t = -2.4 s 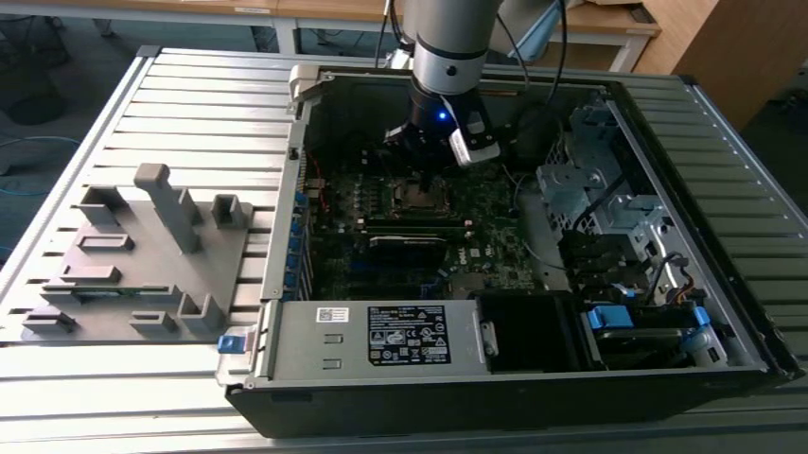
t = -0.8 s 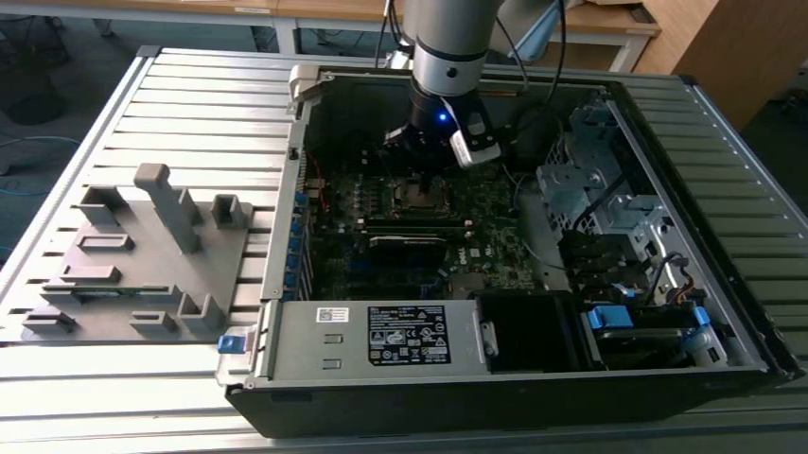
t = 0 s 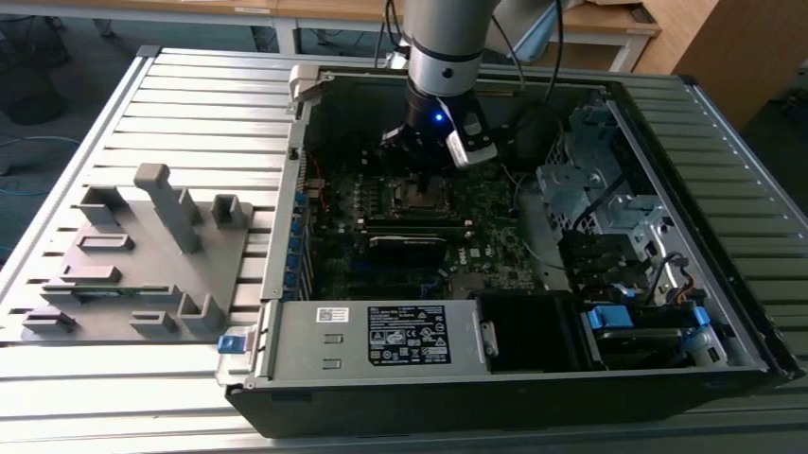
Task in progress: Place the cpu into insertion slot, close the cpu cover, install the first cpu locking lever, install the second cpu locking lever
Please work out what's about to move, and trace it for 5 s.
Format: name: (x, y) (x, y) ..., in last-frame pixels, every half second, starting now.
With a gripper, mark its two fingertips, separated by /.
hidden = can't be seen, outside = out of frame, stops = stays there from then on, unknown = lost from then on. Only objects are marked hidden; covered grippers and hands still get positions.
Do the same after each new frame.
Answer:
metal cpu locking lever: (434, 195) (432, 196) (429, 198) (427, 199) (425, 201) (424, 203) (422, 205) stops
gripper: (423, 189)/(423, 189) (419, 189)/(419, 189) (416, 189)/(415, 189) (412, 190)/(412, 190) (410, 190)/(410, 190) (407, 191)/(407, 191) stops

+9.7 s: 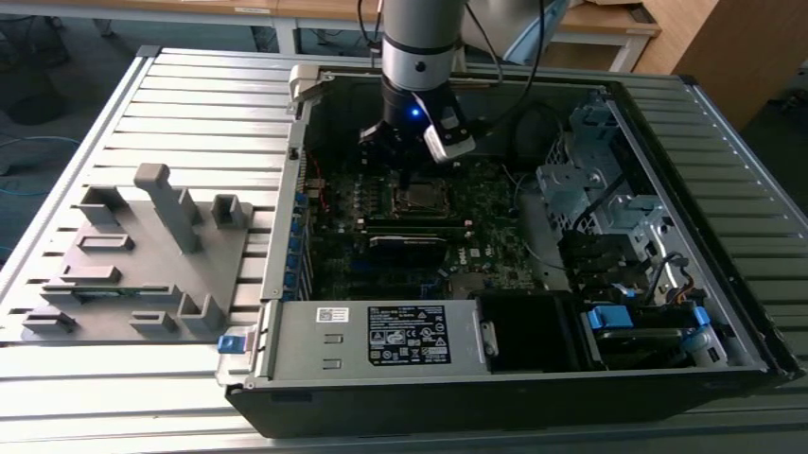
gripper: (405, 186)/(405, 186) (411, 186)/(411, 186) (418, 186)/(417, 186) stops

